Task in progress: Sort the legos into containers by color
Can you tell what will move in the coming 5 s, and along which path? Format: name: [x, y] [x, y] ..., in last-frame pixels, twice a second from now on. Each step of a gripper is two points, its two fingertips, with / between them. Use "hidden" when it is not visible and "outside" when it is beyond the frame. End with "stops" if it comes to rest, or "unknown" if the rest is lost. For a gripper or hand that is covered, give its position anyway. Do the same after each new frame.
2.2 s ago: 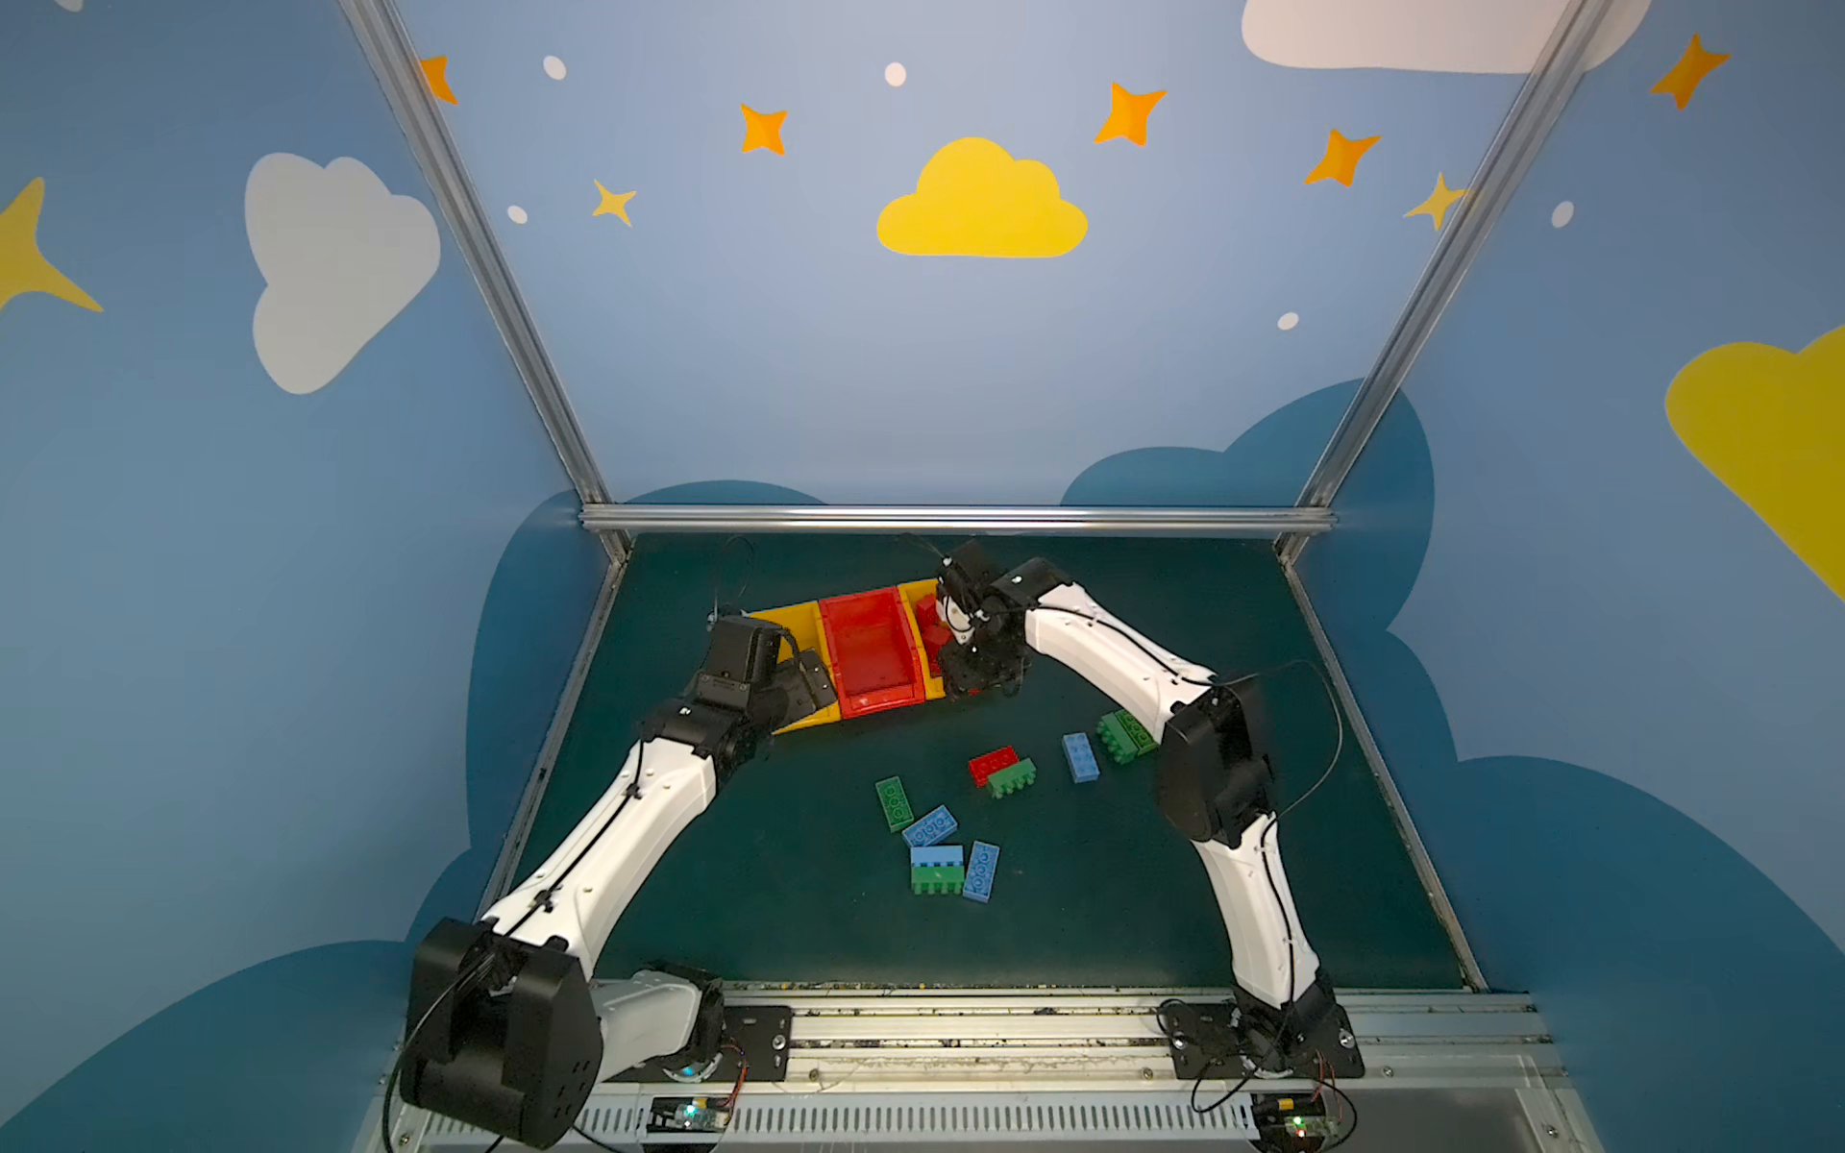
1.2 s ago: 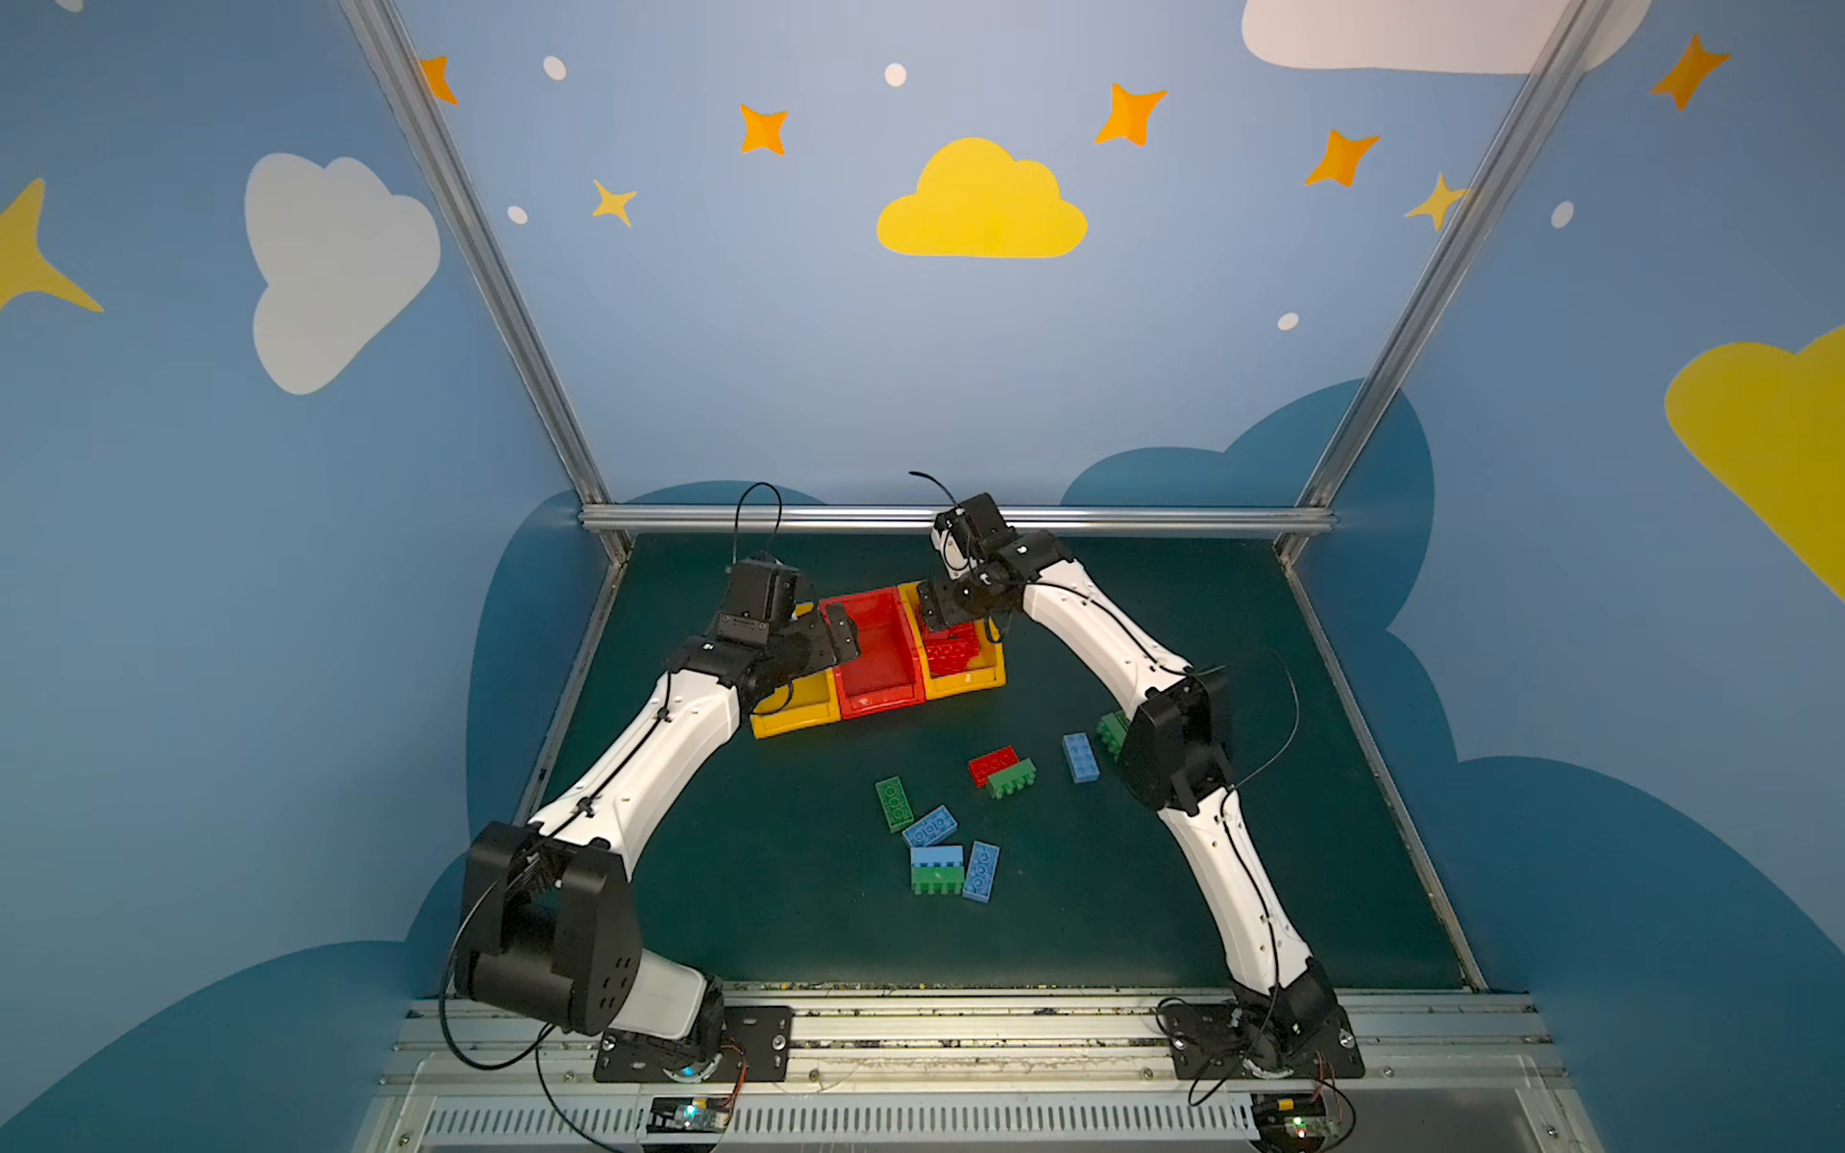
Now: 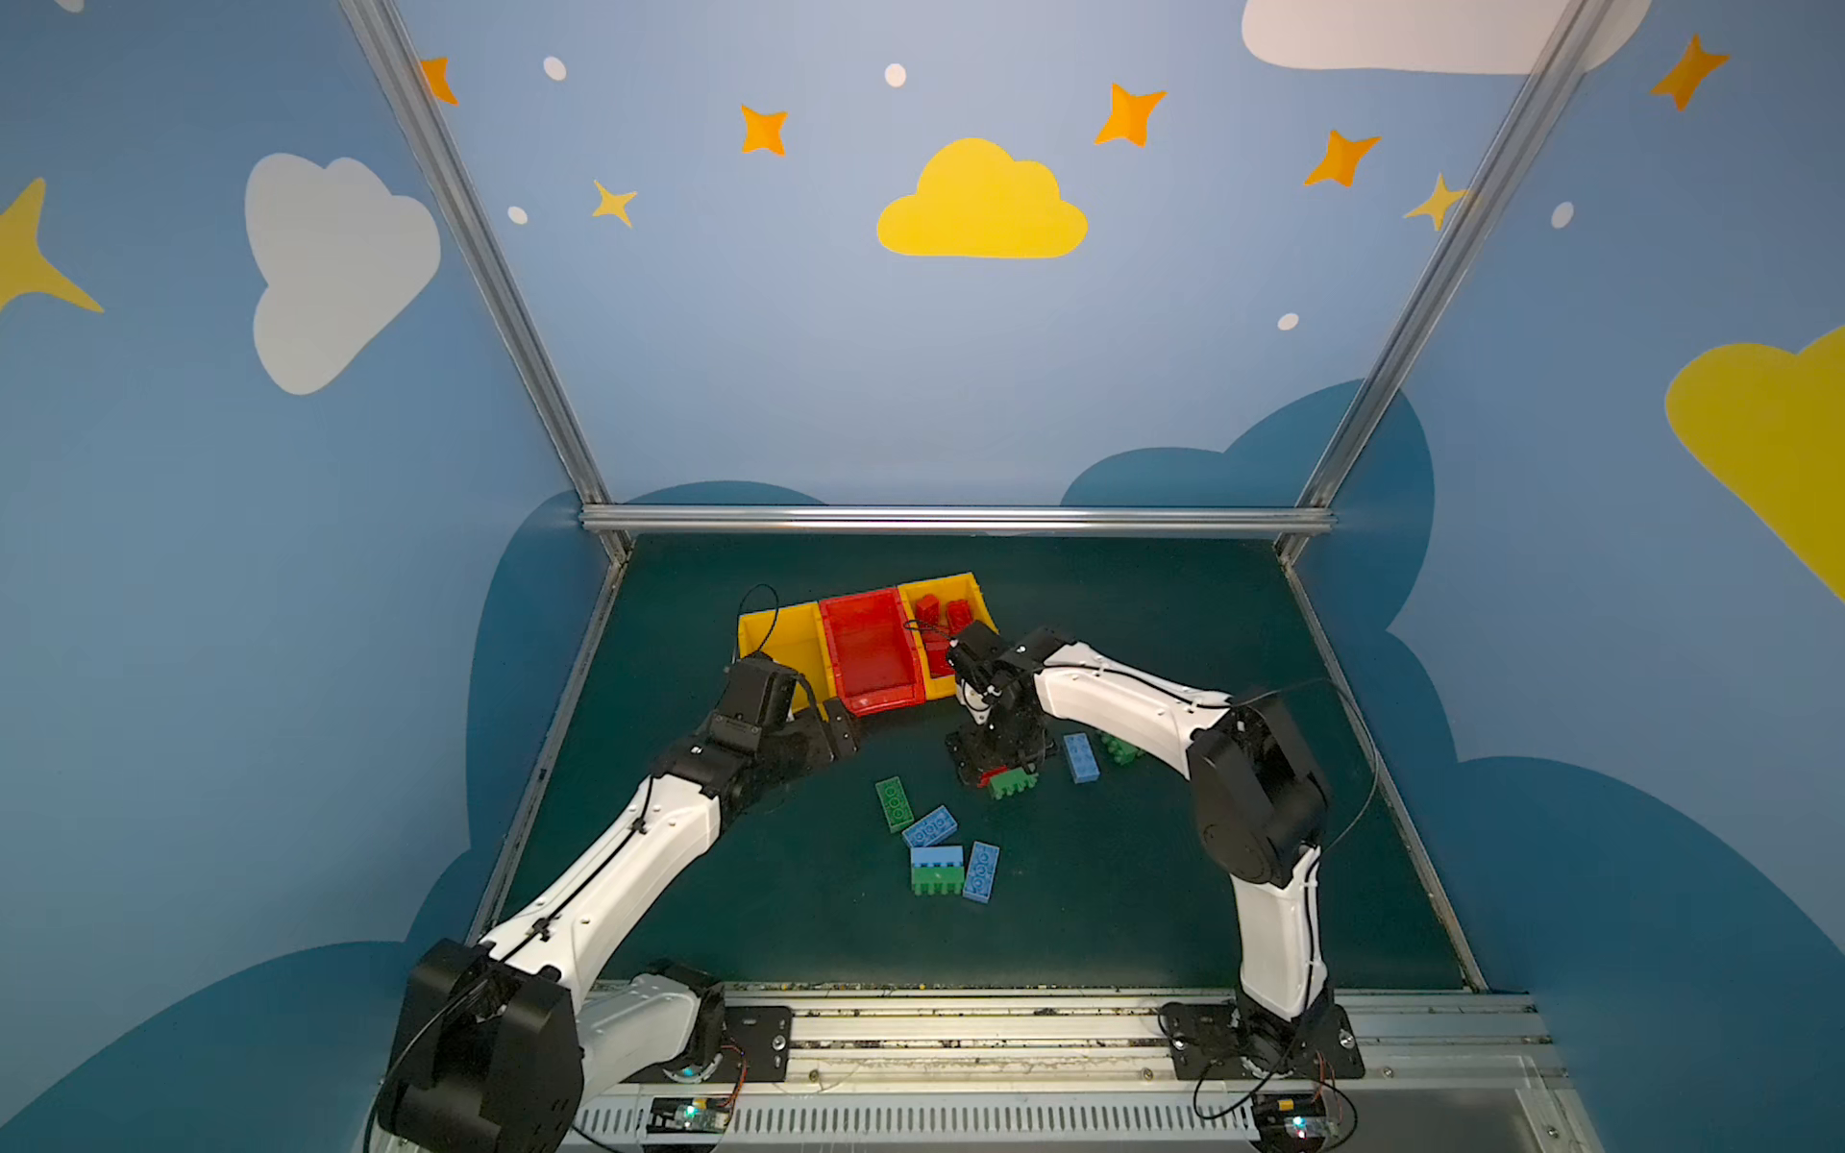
red lego brick: [992, 764] [992, 766] [987, 741] [961, 659] [954, 642] stops
green lego brick: [894, 804] [894, 804] [894, 804] [894, 804] [894, 804] [894, 804] [894, 804] hidden [894, 807] [890, 809] [881, 758]
left gripper: [856, 752]/[842, 715] [861, 741]/[846, 703] [864, 726]/[850, 687] [860, 710]/[846, 669] [859, 690]/[845, 650] [884, 739]/[872, 700] [911, 803]/[903, 765] [905, 832]/[899, 797] [906, 820]/[884, 804] [905, 814]/[876, 810] [895, 759]/[867, 758]
right gripper: [963, 767]/[1003, 767] [970, 767]/[1001, 771] [969, 739]/[998, 747] [948, 654]/[972, 662] [931, 627]/[968, 634] [973, 674]/[1000, 692] [1026, 737]/[1040, 770] [1065, 790]/[1075, 832] [1070, 787]/[1078, 830] [1069, 781]/[1076, 824] [1064, 755]/[1070, 797]

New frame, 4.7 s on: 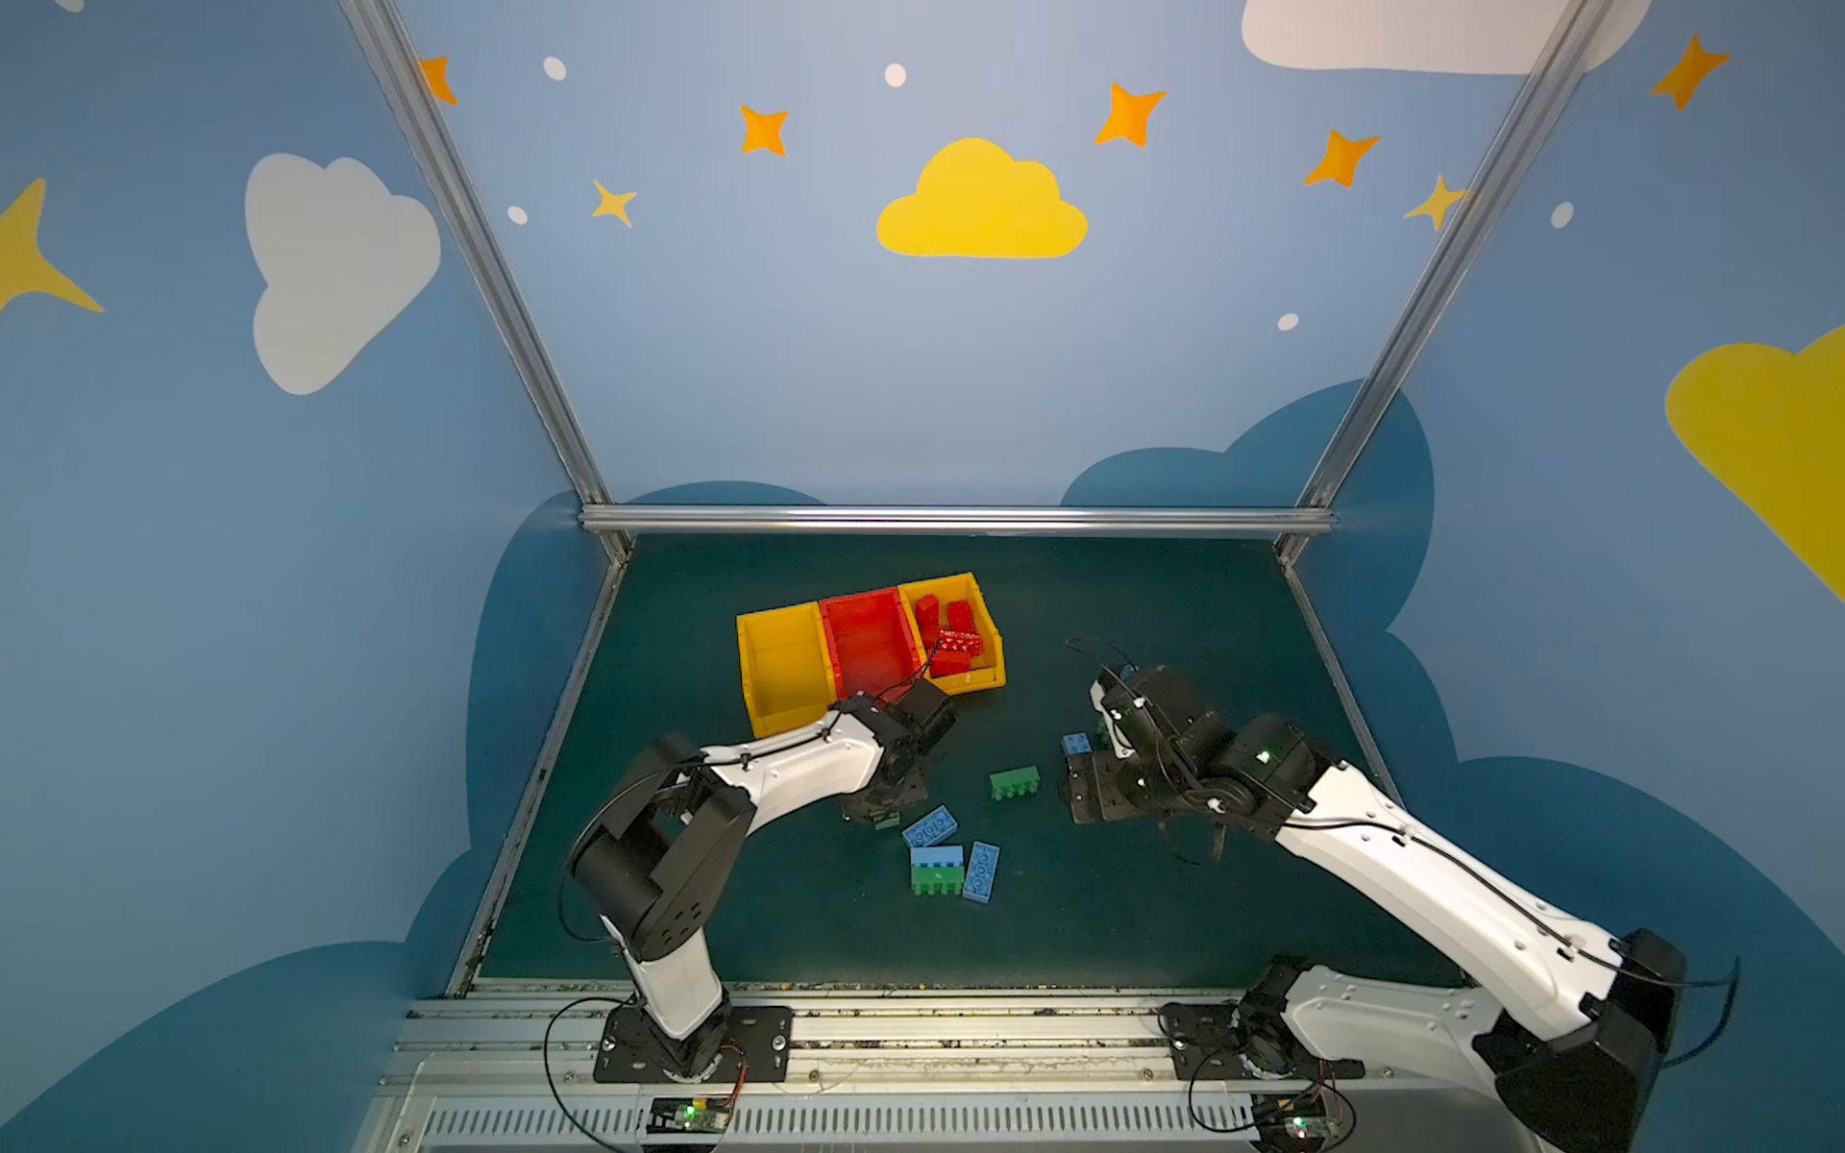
green lego brick: [888, 810] [876, 724] [864, 637] stops
green lego brick: [1015, 781] [1015, 781] [1015, 781] [1015, 781] [1015, 781] [1015, 781] [1008, 785] [969, 752] [890, 666] [856, 637] [867, 667]
left gripper: [902, 813]/[873, 810] [891, 724]/[863, 724] [879, 635]/[852, 637] [886, 631]/[846, 638] [982, 706]/[939, 703] [1028, 780]/[987, 761] [1026, 794]/[997, 778] [986, 755]/[960, 744] [905, 663]/[879, 659] [882, 611]/[836, 617] [885, 633]/[839, 638]
right gripper: [1072, 781]/[1078, 824] [1058, 738]/[1064, 779] [1044, 695]/[1049, 733] [1041, 693]/[1049, 730] [1108, 762]/[1112, 804] [1159, 826]/[1170, 867] [1175, 842]/[1187, 884] [1147, 798]/[1147, 842] [1092, 739]/[1096, 777] [1061, 703]/[1067, 738] [1069, 714]/[1075, 749]

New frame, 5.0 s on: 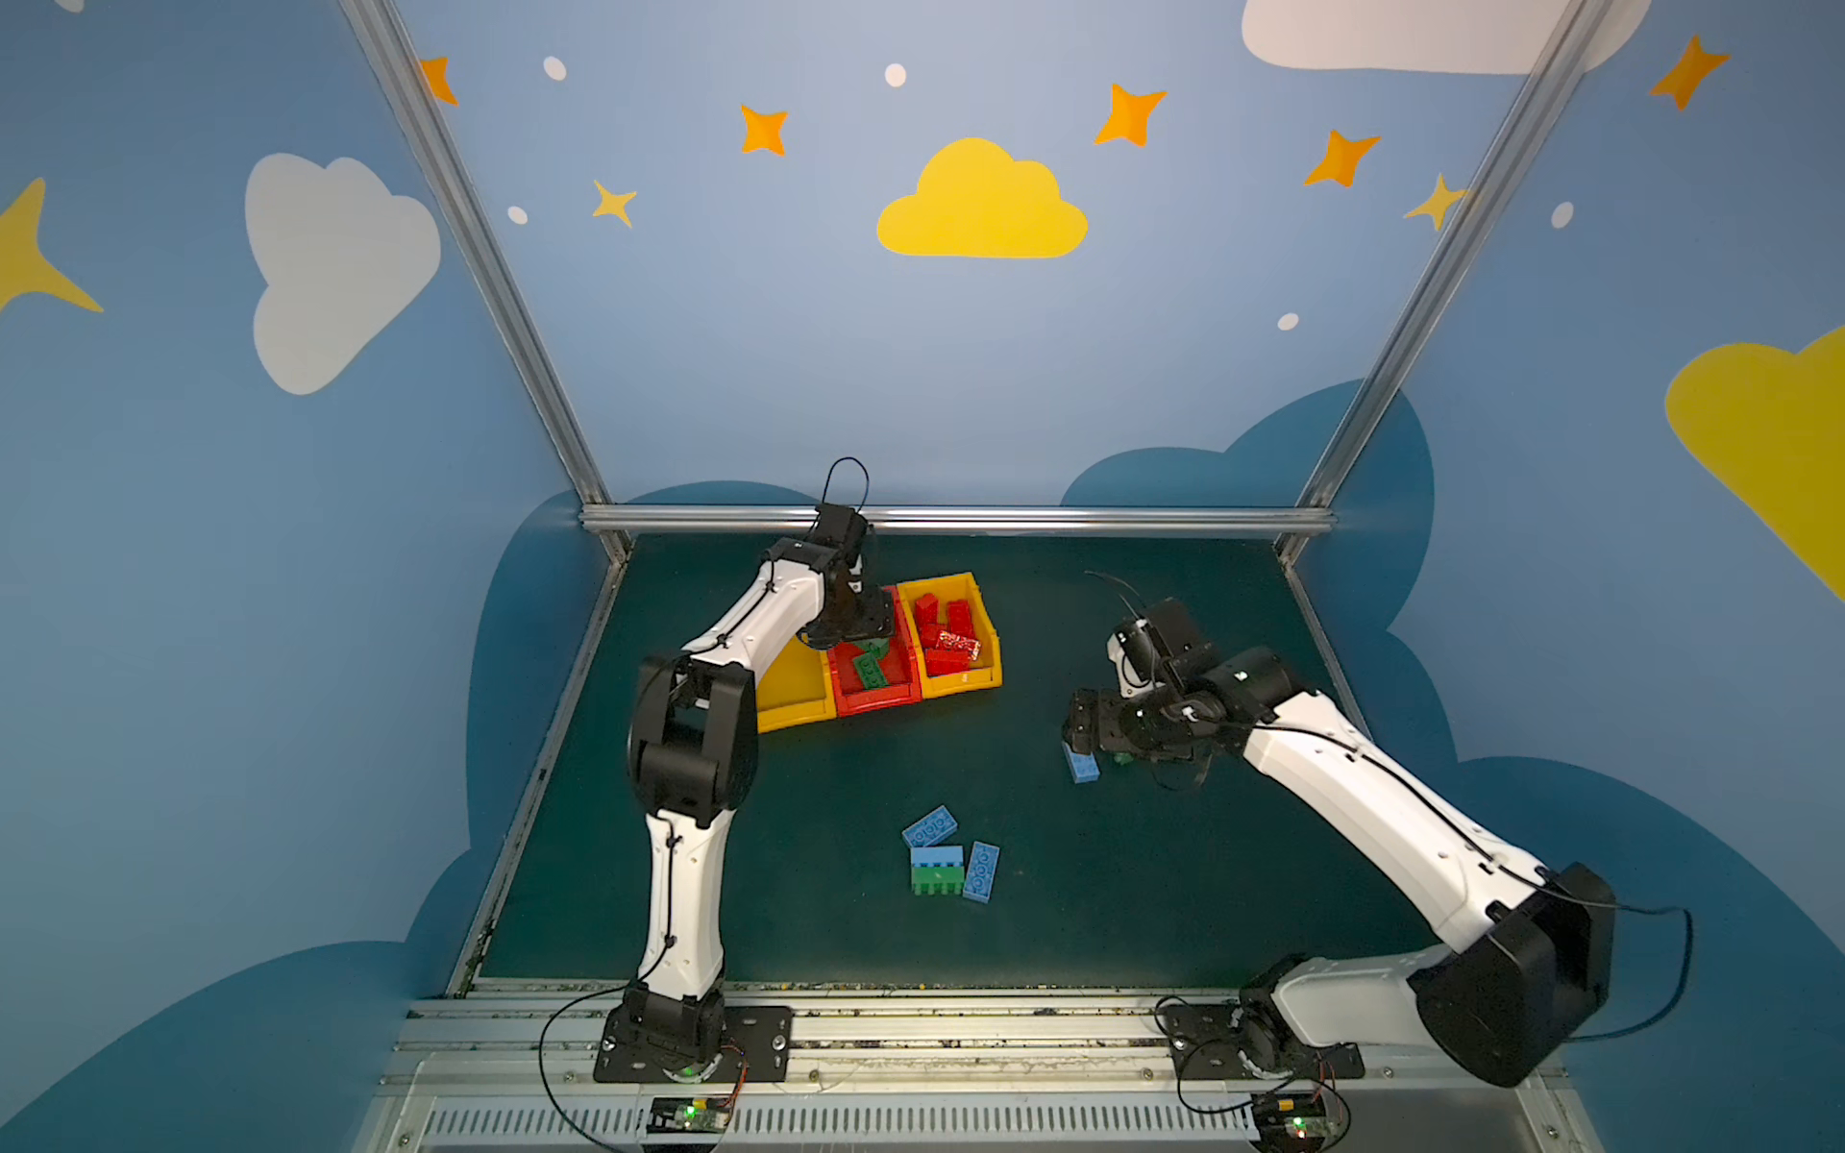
left gripper: [885, 634]/[839, 640] [903, 733]/[859, 737] [911, 859]/[873, 861] [950, 890]/[910, 890] [974, 896]/[928, 896] [967, 894]/[925, 894] [945, 897]/[913, 897] [936, 903]/[907, 901] [912, 900]/[881, 902] [886, 742]/[856, 747] [882, 628]/[856, 634]
right gripper: [1070, 715]/[1075, 749] [1082, 758]/[1088, 798] [1102, 800]/[1111, 840] [1116, 818]/[1130, 856] [1136, 836]/[1151, 877] [1144, 842]/[1162, 885] [1145, 845]/[1162, 888] [1147, 847]/[1166, 890] [1138, 835]/[1151, 876] [1111, 798]/[1120, 838] [1090, 738]/[1101, 773]

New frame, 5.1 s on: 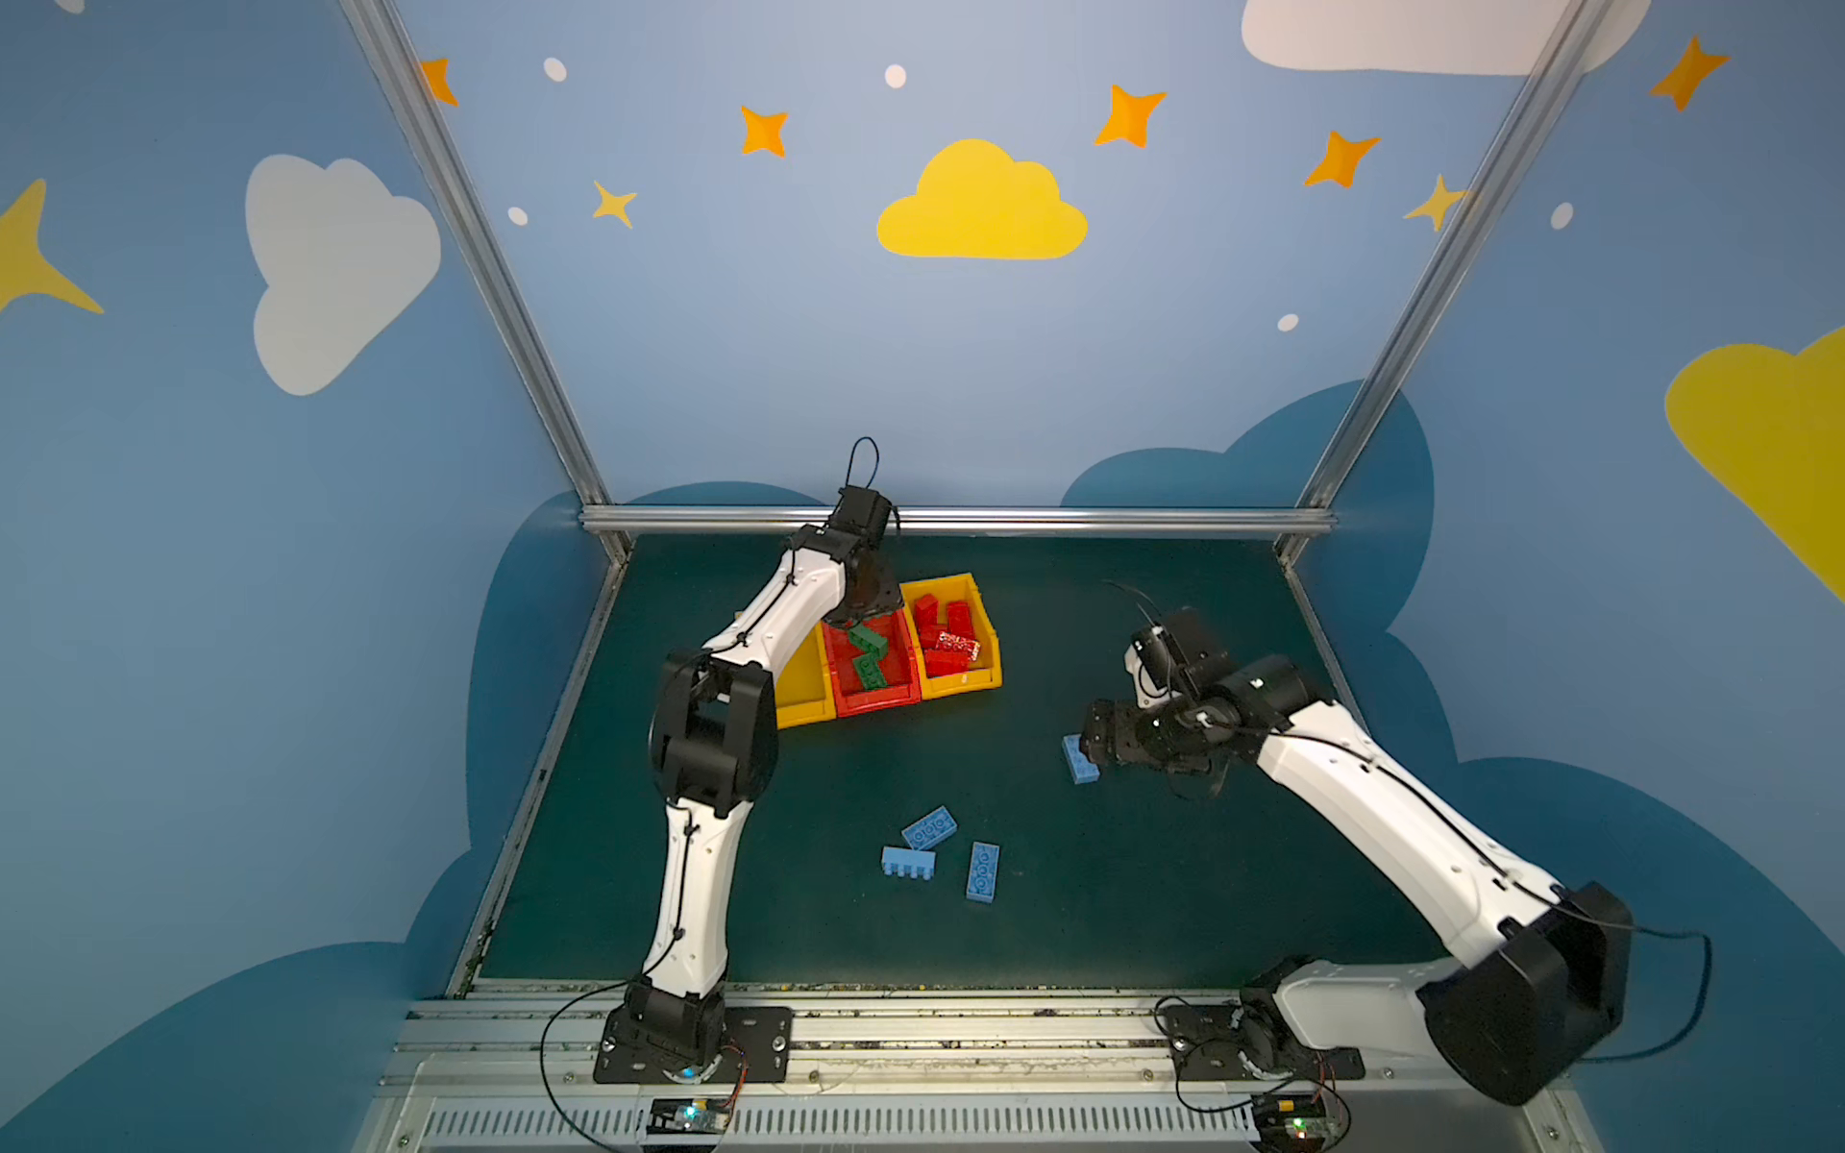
green lego brick: hidden [1116, 738] [1116, 738] [1116, 738] [1116, 738] [1116, 738] hidden [1087, 709] [1087, 712] [1032, 686] [908, 643]
left gripper: [882, 614]/[856, 620] [902, 602]/[848, 617] [883, 651]/[831, 662] [899, 686]/[850, 698] [888, 691]/[841, 701] [877, 696]/[831, 704] [864, 700]/[820, 709] [856, 706]/[813, 714] [850, 712]/[807, 718] [836, 724]/[796, 735] [816, 741]/[775, 752]
right gripper: [1087, 729]/[1098, 764] [1087, 706]/[1113, 729] [1098, 707]/[1136, 724] [1096, 715]/[1136, 729] [1089, 729]/[1131, 742] [1084, 739]/[1126, 751] [1084, 731]/[1119, 747] [1078, 709]/[1108, 726] [1075, 698]/[1104, 715] [1020, 675]/[1049, 689] [896, 634]/[914, 654]

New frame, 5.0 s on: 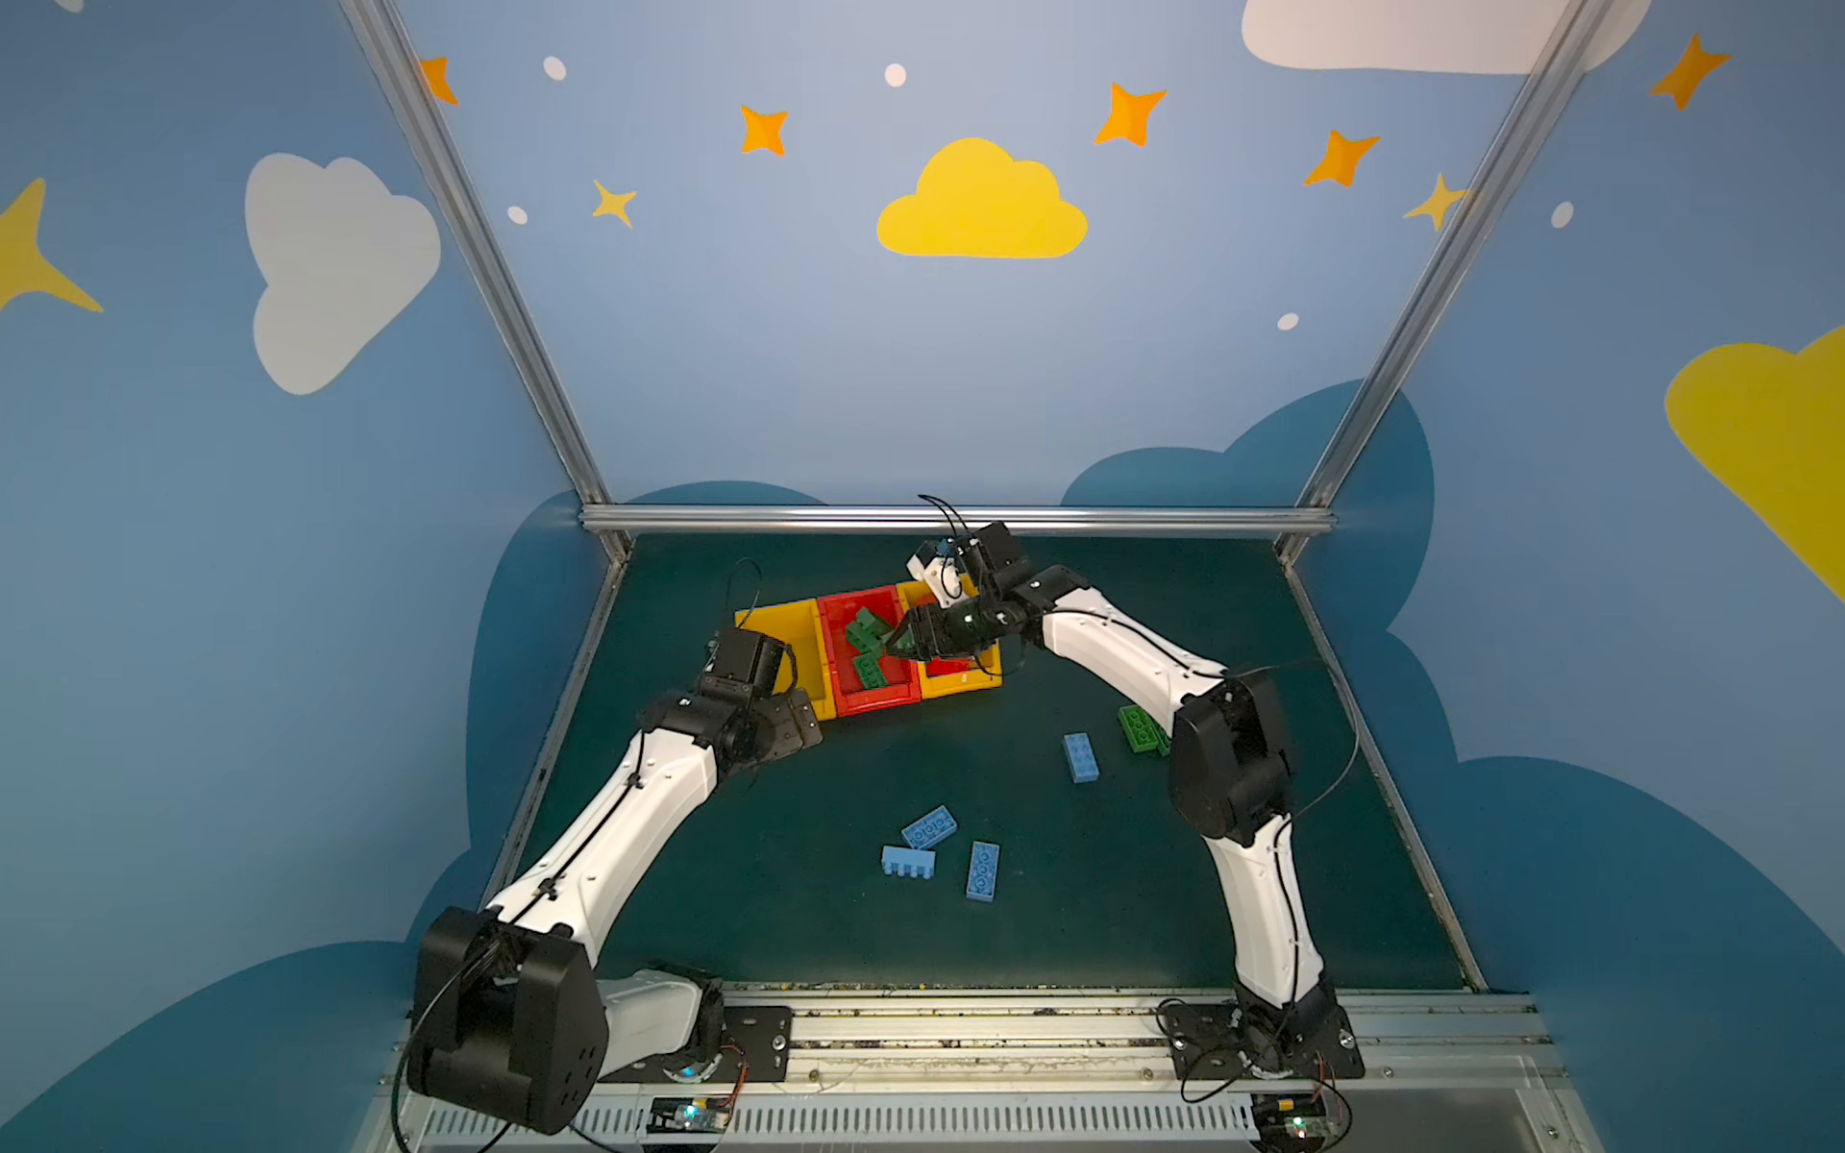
green lego brick: [908, 643] [868, 651] [879, 672] hidden hidden hidden hidden hidden hidden hidden hidden
bright green lego brick: [1136, 729] hidden hidden hidden [1136, 730] [1136, 732] [1120, 714] [1107, 699] [1095, 670] [1091, 643] [1092, 644]
left gripper: [816, 741]/[775, 752] [816, 732]/[775, 747] [816, 724]/[775, 738] [906, 722]/[863, 728] [977, 717]/[934, 718] [977, 701]/[934, 703] [952, 679]/[909, 684] [935, 686]/[892, 692] [921, 703]/[878, 710] [906, 712]/[863, 721] [897, 704]/[853, 714]
right gripper: [896, 634]/[914, 654] [848, 640]/[868, 660] [850, 620]/[873, 643] [993, 676]/[1027, 700] [1109, 720]/[1151, 746] [1119, 718]/[1153, 744] [1110, 697]/[1139, 723] [1095, 690]/[1130, 713] [1085, 689]/[1125, 710] [1079, 664]/[1121, 683] [1075, 630]/[1110, 642]

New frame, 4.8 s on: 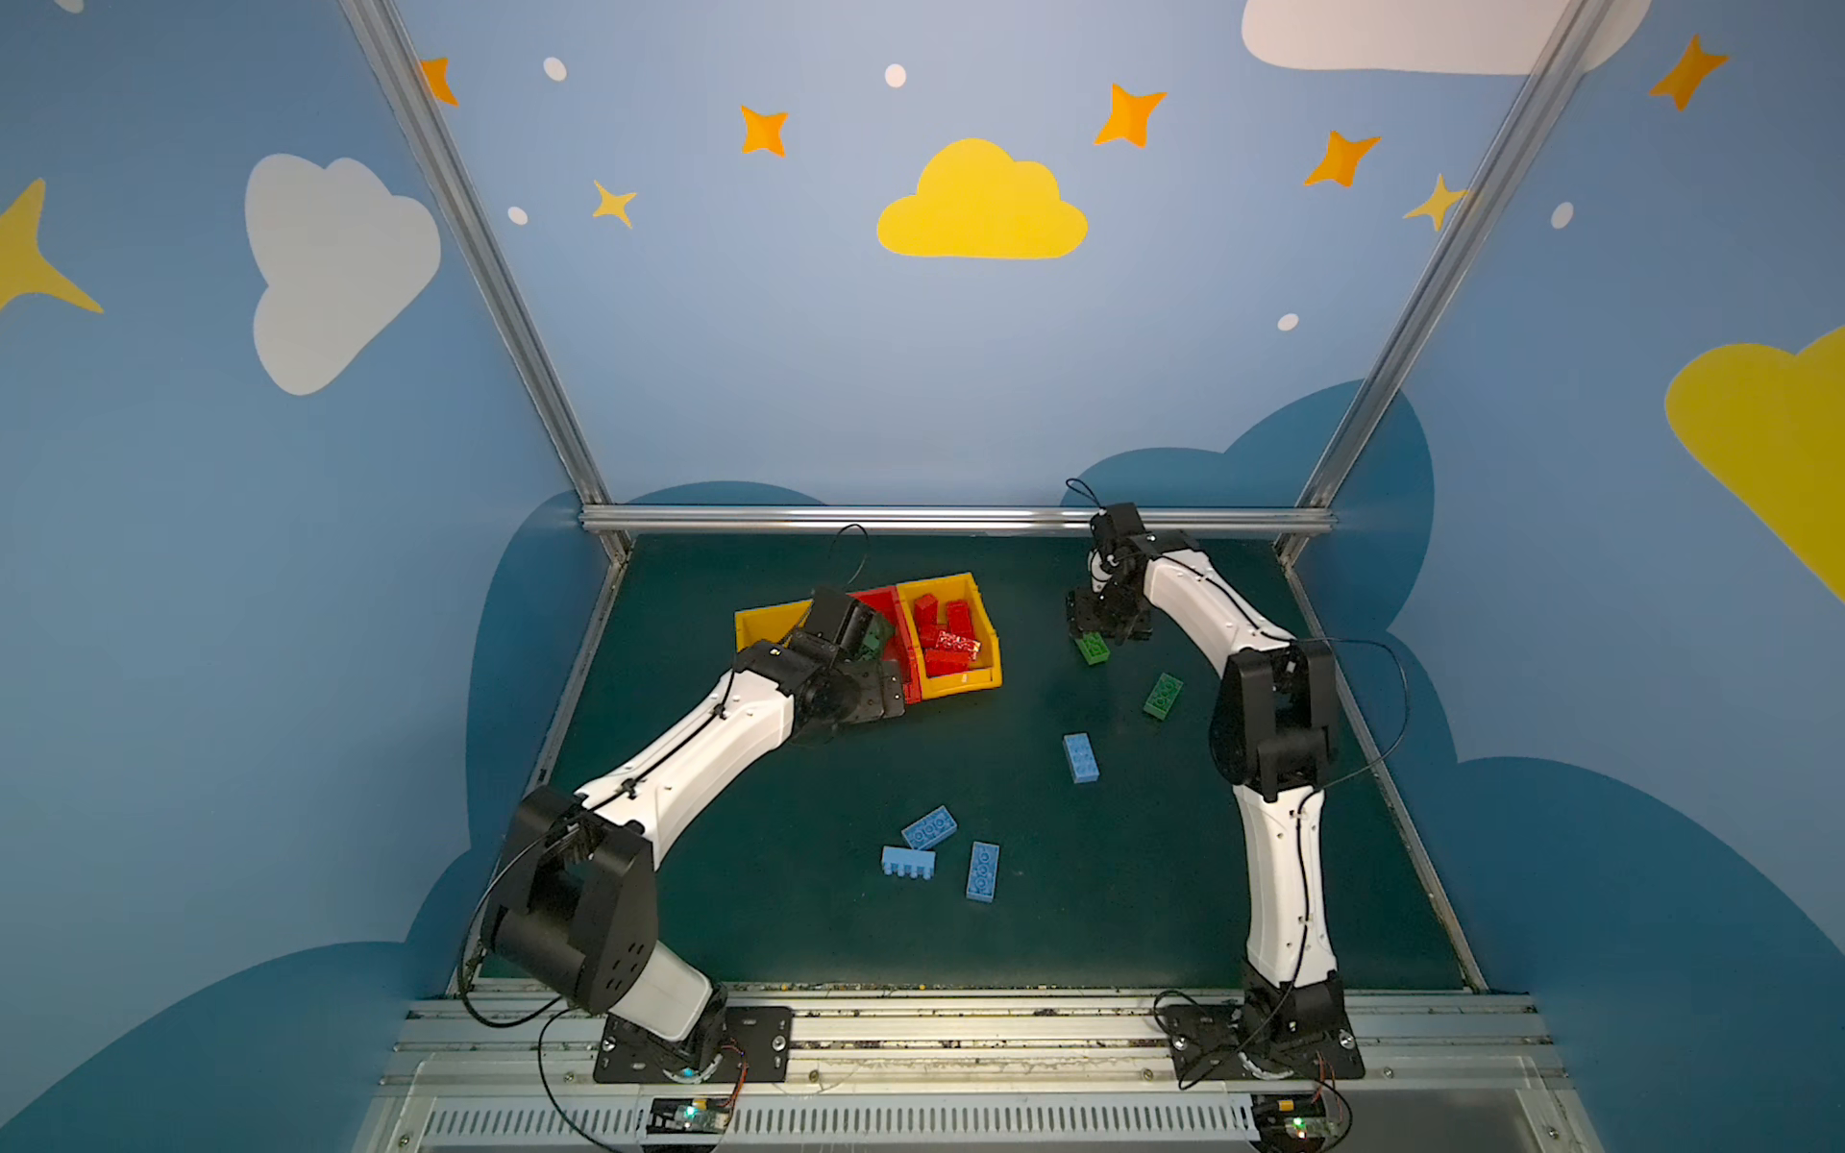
bright green lego brick: [1093, 643] [1090, 645] [1074, 664] [1007, 657] [904, 647] [875, 655] [869, 657] hidden hidden hidden hidden
green lego brick: [1162, 695] [1162, 695] [1162, 695] [1162, 695] hidden hidden [1162, 695] [1162, 695] [1162, 695] [1162, 692] [1110, 672]
left gripper: [899, 712]/[856, 721] [892, 693]/[849, 704] [858, 724]/[818, 735] [807, 758]/[769, 771] [793, 736]/[756, 758] [786, 715]/[748, 736] [823, 698]/[784, 716] [902, 685]/[862, 697] [989, 674]/[948, 678] [989, 663]/[946, 672] [917, 675]/[873, 686]
right gripper: [1075, 626]/[1113, 640] [1075, 638]/[1105, 645] [1059, 654]/[1088, 660] [1000, 641]/[1024, 651] [898, 630]/[919, 644] [853, 624]/[880, 640] [963, 581]/[980, 605] [1057, 613]/[1076, 637] [1140, 667]/[1164, 687] [1153, 675]/[1179, 689] [1104, 654]/[1127, 669]

